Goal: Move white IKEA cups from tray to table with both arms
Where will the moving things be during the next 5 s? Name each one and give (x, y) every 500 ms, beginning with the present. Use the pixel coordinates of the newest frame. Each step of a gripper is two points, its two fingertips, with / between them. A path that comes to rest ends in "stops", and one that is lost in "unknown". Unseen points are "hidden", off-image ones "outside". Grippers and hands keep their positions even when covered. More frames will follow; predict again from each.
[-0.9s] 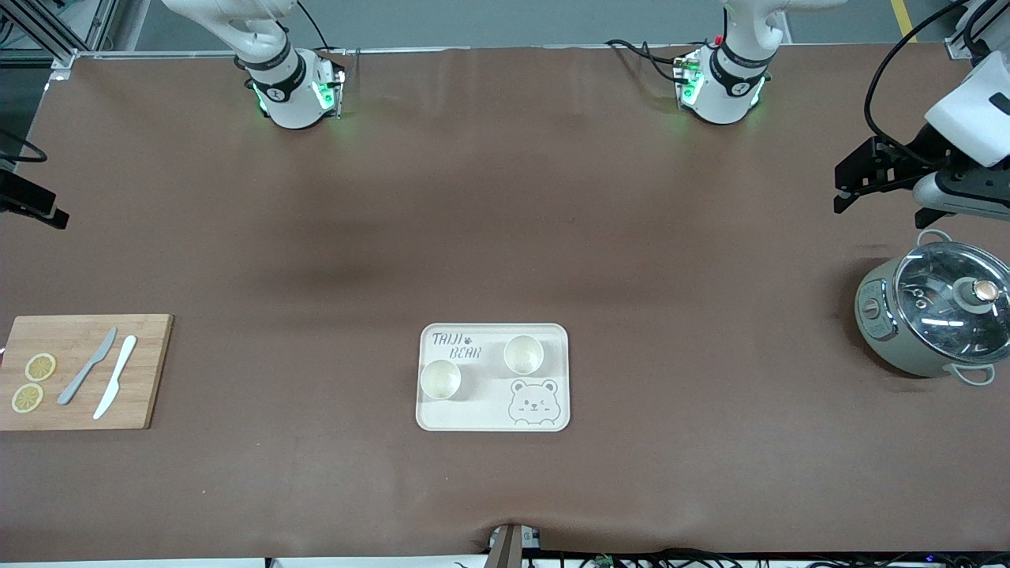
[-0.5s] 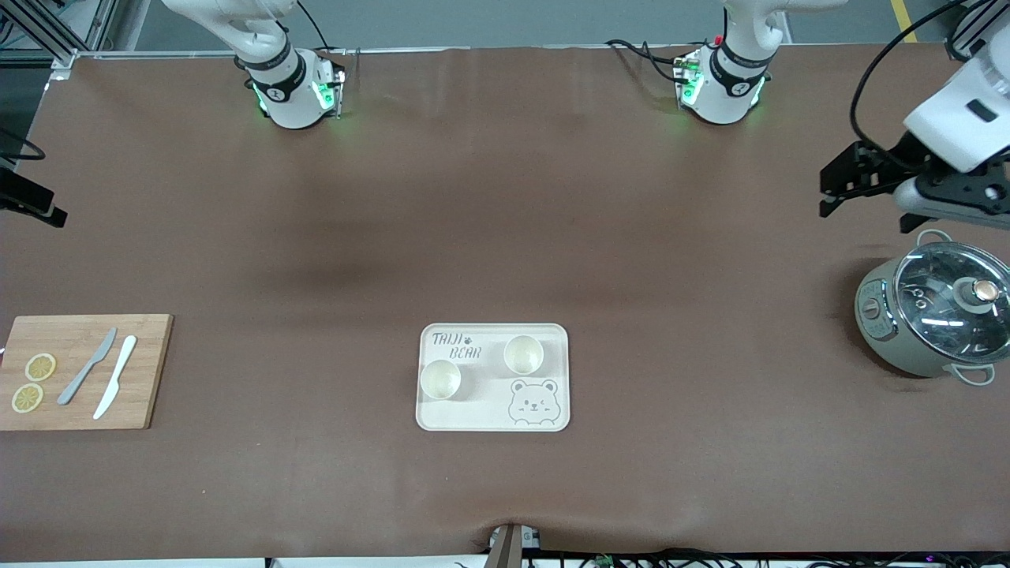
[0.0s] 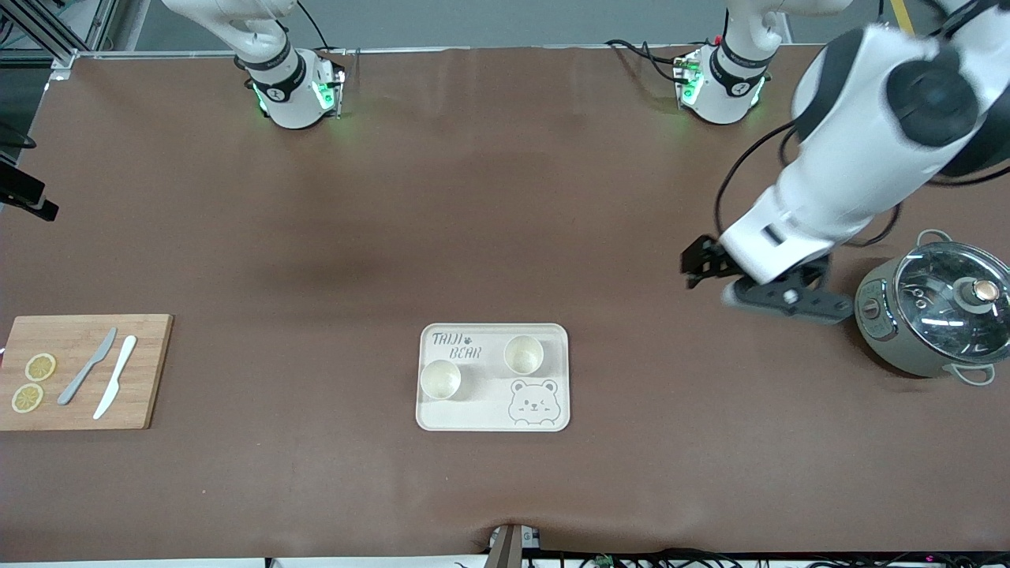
white cup: (524, 353) (524, 353) (524, 353) (524, 353) hidden hidden hidden hidden (744, 262) (810, 251) (794, 279)
robot's left gripper: (695, 282)/(757, 293) (594, 324)/(648, 332) (550, 345)/(599, 352) (530, 359)/(575, 363) (521, 356)/(562, 356) (533, 356)/(542, 355) (545, 355)/(547, 355) (637, 324)/(639, 324) (768, 268)/(769, 268) (835, 254)/(837, 255) (811, 289)/(812, 290)
robot's right gripper: outside/(55, 216) outside/(57, 216) (57, 235)/(122, 231) (161, 277)/(218, 274) (248, 319)/(300, 321) (310, 360)/(358, 361) (363, 370)/(408, 372) (389, 371)/(433, 372) (403, 375)/(437, 375) (424, 376)/(426, 376) (420, 384)/(421, 384)

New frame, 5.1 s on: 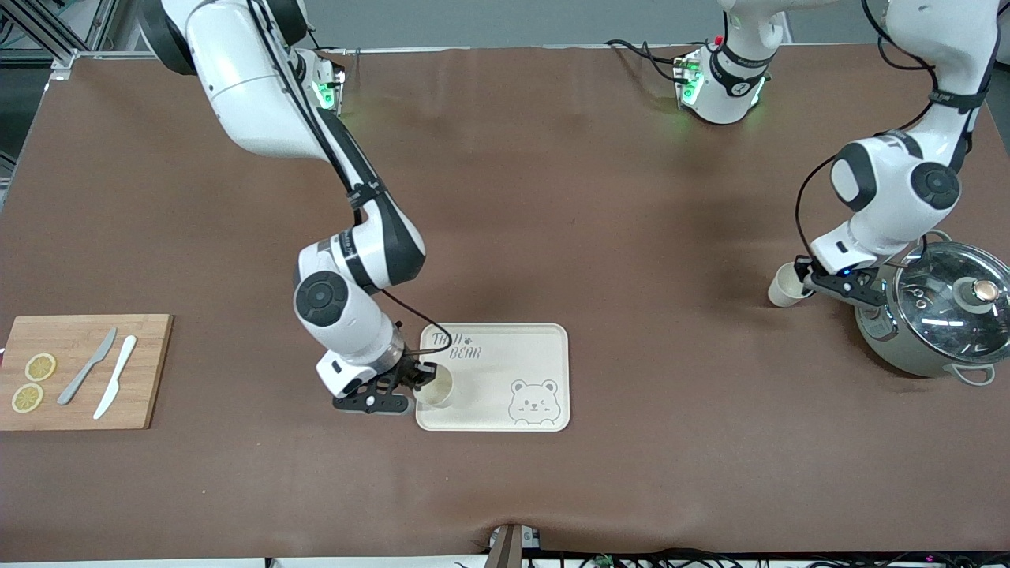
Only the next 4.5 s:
white cup: (432, 385) (355, 410) (302, 418) (265, 415) (230, 412) stops
robot's left gripper: (806, 293)/(807, 293) (795, 302)/(801, 305) (784, 298)/(821, 313) (805, 299)/(852, 316) (736, 322)/(786, 331) (712, 297)/(769, 301) (798, 227)/(866, 233) (812, 197)/(884, 204) stops
robot's right gripper: (415, 386)/(416, 386) (337, 414)/(338, 414) (257, 428)/(258, 428) (211, 419)/(212, 419) (203, 415)/(226, 412) (171, 421)/(219, 414) (115, 390)/(169, 388) (60, 334)/(121, 333) (17, 276)/(84, 274) outside/(63, 232)

